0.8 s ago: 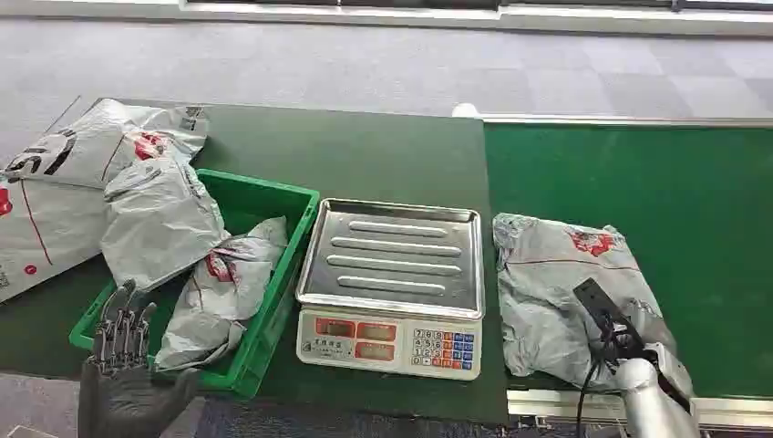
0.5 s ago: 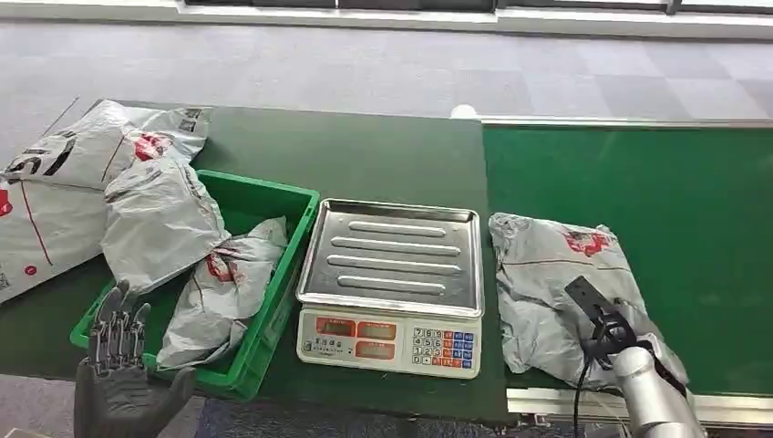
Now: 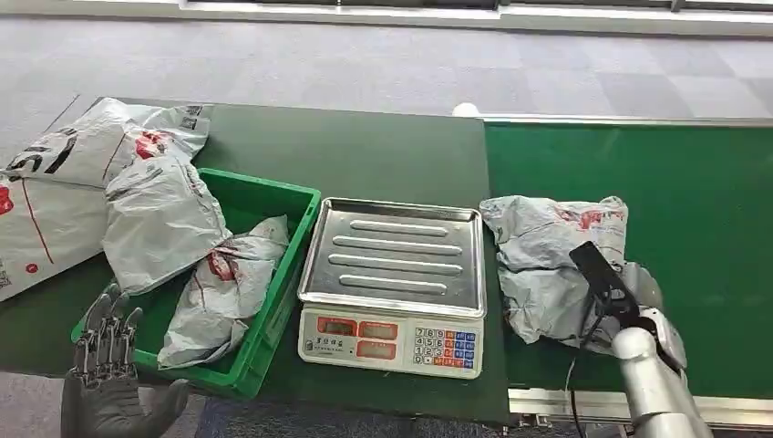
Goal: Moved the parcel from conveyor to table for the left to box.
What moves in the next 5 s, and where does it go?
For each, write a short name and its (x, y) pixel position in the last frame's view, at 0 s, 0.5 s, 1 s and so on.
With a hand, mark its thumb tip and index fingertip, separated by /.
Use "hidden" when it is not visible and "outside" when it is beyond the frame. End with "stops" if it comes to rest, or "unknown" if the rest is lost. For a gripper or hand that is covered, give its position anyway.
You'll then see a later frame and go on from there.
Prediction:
gray plastic parcel with red and black print: (560, 271) (637, 174) (502, 195) (383, 235) (385, 237) (393, 240) (393, 240) (395, 237) (379, 228) (237, 144) (176, 195)
left robot hand: (182, 385)/(138, 311) (174, 383)/(124, 314) (174, 374)/(123, 307) (179, 373)/(127, 305) (204, 359)/(138, 288) (255, 309)/(205, 232) (330, 248)/(334, 172) (406, 275)/(398, 241) (377, 274)/(366, 248) (215, 192)/(190, 170) (161, 218)/(134, 204)
right robot hand: (589, 281)/(614, 265) (660, 242)/(691, 223) (535, 223)/(554, 203) (419, 226)/(422, 201) (418, 234)/(438, 177) (508, 251)/(568, 207) (660, 279)/(759, 308) (602, 289)/(707, 281) (577, 297)/(676, 286) (569, 308)/(666, 296) (564, 309)/(659, 298)

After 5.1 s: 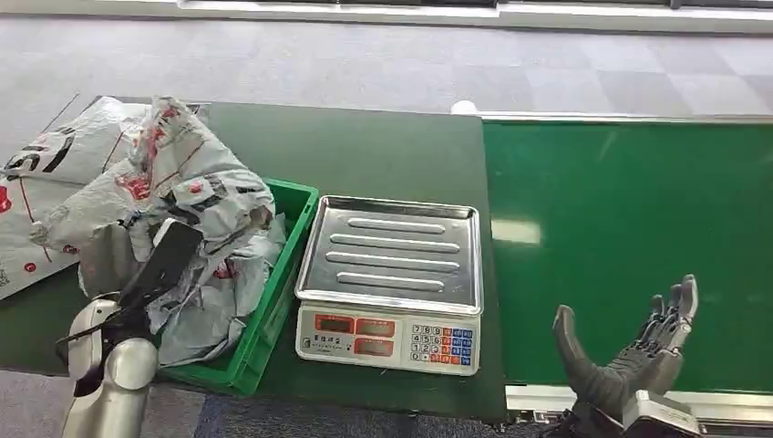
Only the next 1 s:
gray plastic parcel with red and black print: (169, 213) (169, 224) (168, 235)
left robot hand: (157, 230)/(130, 218) (151, 295)/(108, 262) (145, 361)/(86, 307)
right robot hand: (563, 309)/(657, 298) (538, 333)/(616, 307) (513, 357)/(575, 317)

